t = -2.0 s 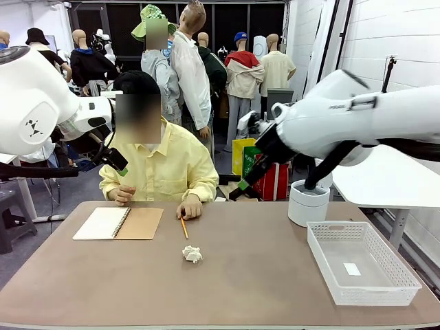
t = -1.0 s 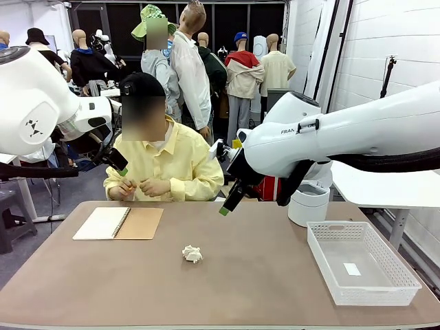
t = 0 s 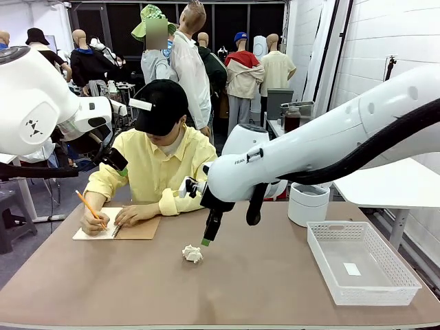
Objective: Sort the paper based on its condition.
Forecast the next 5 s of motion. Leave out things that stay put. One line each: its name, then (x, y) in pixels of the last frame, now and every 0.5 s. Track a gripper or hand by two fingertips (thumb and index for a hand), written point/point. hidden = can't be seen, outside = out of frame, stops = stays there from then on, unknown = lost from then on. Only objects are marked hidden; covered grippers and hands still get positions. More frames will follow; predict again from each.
crumpled paper ball: (192, 254) (192, 254) (192, 254) (192, 254) (192, 254) (192, 254) (191, 254) (189, 254) (187, 253) (185, 249) (185, 241)
robot's right gripper: (209, 225)/(203, 245) (205, 227)/(201, 247) (204, 226)/(200, 247) (200, 236)/(196, 256) (197, 240)/(195, 259) (197, 241)/(194, 260) (197, 243)/(194, 261) (196, 247)/(193, 264) (195, 252)/(193, 263) (194, 256)/(194, 257) (192, 253)/(192, 253)

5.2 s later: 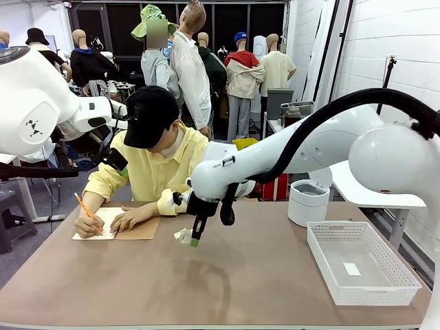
crumpled paper ball: (185, 237) (216, 198) (231, 191) (251, 186) (275, 181) (295, 178) (301, 182) (307, 186) (309, 189) hidden hidden
orange pencil: (89, 213) (84, 213) (84, 214) (84, 214) (84, 214) (84, 214) (84, 213) (83, 213) stops
hand on the left: (102, 225)/(100, 229) (98, 225)/(94, 228) (99, 225)/(96, 230) (99, 225)/(96, 230) (99, 225)/(95, 230) (98, 225)/(95, 230) (98, 225)/(95, 229) (98, 225)/(94, 229) (97, 225)/(93, 228) stops
robot's right gripper: (194, 246)/(194, 246) (223, 208)/(223, 208) (246, 199)/(246, 199) (246, 198)/(246, 198) (268, 185)/(268, 185) (297, 181)/(297, 181) (311, 186)/(311, 186) (312, 187)/(312, 187) (315, 190)/(315, 190) (318, 188)/(313, 191) (322, 181)/(307, 190)

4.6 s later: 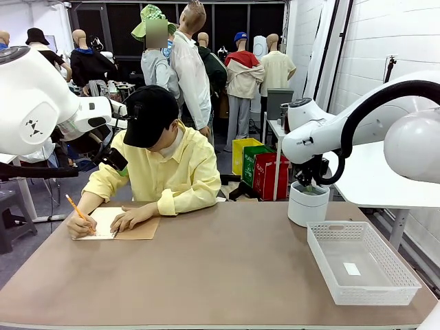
orange pencil: (80, 214) (80, 214) (80, 213) (80, 212) (78, 213) (77, 213) (76, 213) (76, 212) (75, 212) stops
hand on the left: (95, 226)/(91, 231) (94, 226)/(91, 230) (94, 226)/(90, 230) (93, 225)/(89, 230) (92, 225)/(89, 230) (90, 224)/(88, 230) (89, 223)/(87, 230) (88, 223)/(86, 229) (87, 222)/(84, 229) (85, 222)/(82, 229) (83, 222)/(79, 229)
robot's right gripper: (319, 187)/(312, 191) (322, 179)/(305, 189) (320, 176)/(301, 187) (320, 176)/(301, 187) (320, 176)/(301, 187) (320, 176)/(301, 187) (301, 175)/(282, 185) (284, 183)/(268, 195) (285, 184)/(269, 197) (273, 183)/(256, 193) (282, 180)/(266, 188)

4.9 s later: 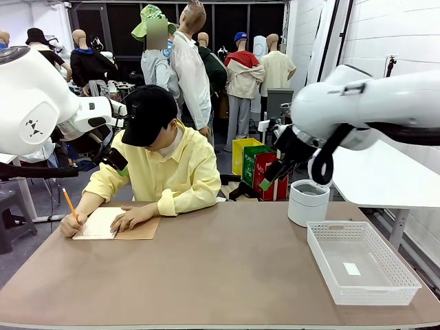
orange pencil: (72, 211) (71, 211) (70, 210) (79, 208) (127, 208) (176, 215) (184, 221) stops
flat white paper sheet: (102, 223) (102, 223) (102, 223) (102, 223) (102, 223) (102, 223) (102, 223) (102, 223) (102, 222) (101, 221) (115, 210)
hand on the left: (83, 222)/(80, 229) (81, 222)/(78, 229) (79, 223)/(75, 229) (84, 218)/(80, 225) (111, 210)/(104, 217) (108, 224)/(93, 233) (110, 227)/(100, 235) (112, 227)/(107, 236) (114, 226)/(107, 235) (113, 227)/(104, 235) (132, 212)/(124, 219)
hand on the right: (121, 207)/(110, 230) (123, 208)/(110, 229) (124, 209)/(110, 229) (124, 208)/(113, 225) (134, 203)/(136, 209) (174, 209)/(179, 214) (173, 214)/(179, 216) (145, 205)/(150, 210) (133, 218)/(129, 229) (128, 221)/(122, 233) (129, 219)/(122, 234)
robot's right gripper: (279, 180)/(263, 188) (282, 177)/(266, 187) (274, 175)/(260, 187) stops

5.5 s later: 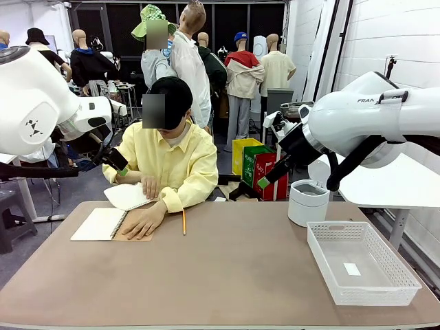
flat white paper sheet: (128, 197) (146, 184) (146, 179) (155, 184) (167, 183) (178, 183) (194, 189) (215, 206) (222, 210) (224, 209) (225, 209)
hand on the left: (155, 191)/(149, 199) (165, 171)/(160, 178) (142, 165)/(146, 163) (146, 171)/(152, 169) (142, 179)/(145, 180) (138, 187)/(138, 191) (135, 192)/(134, 197) stops
hand on the right: (129, 219)/(122, 234) (129, 219)/(122, 234) (168, 165)/(154, 179) (179, 178)/(162, 196) (188, 181)/(173, 193) (198, 183)/(184, 190) (208, 191)/(198, 194) (219, 205)/(214, 208) (221, 209)/(219, 211) stops
robot's right gripper: (274, 173)/(260, 185) (274, 173)/(260, 185) (274, 173)/(260, 185) (274, 173)/(260, 185) (274, 173)/(260, 185) (274, 173)/(260, 185) (274, 175)/(260, 185) (274, 191)/(256, 184) (278, 206)/(259, 193) (278, 202)/(259, 189) (269, 216)/(255, 196)

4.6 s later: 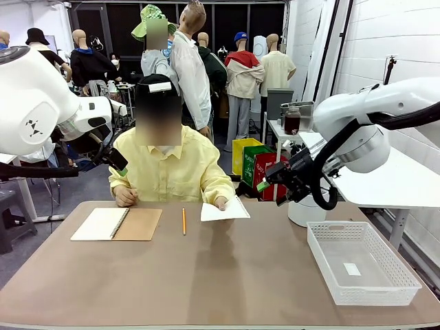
orange pencil: (184, 221) (184, 221) (184, 221) (184, 221) (184, 221) (184, 221) (184, 221) (184, 221) (180, 217) (176, 213) (156, 203)
flat white paper sheet: (225, 209) (225, 209) (228, 209) (228, 209) (228, 209) (229, 210) (230, 212) (245, 208) (282, 218) (319, 228) (343, 236)
hand on the right: (223, 210)/(221, 212) (223, 210)/(222, 212) (224, 210)/(223, 212) (224, 210)/(223, 212) (224, 210)/(223, 212) (225, 210)/(224, 212) (225, 210)/(224, 213) (224, 208)/(225, 217) (203, 206)/(206, 214) (182, 205)/(186, 210) (161, 193)/(164, 199)
robot's right gripper: (277, 204)/(259, 190) (266, 217)/(253, 197) (254, 222)/(243, 200) (247, 219)/(238, 197) (244, 220)/(237, 204) (242, 218)/(238, 209) (242, 216)/(242, 216) (257, 207)/(256, 207) (295, 200)/(294, 200) (330, 212)/(330, 212) (353, 235)/(353, 235)

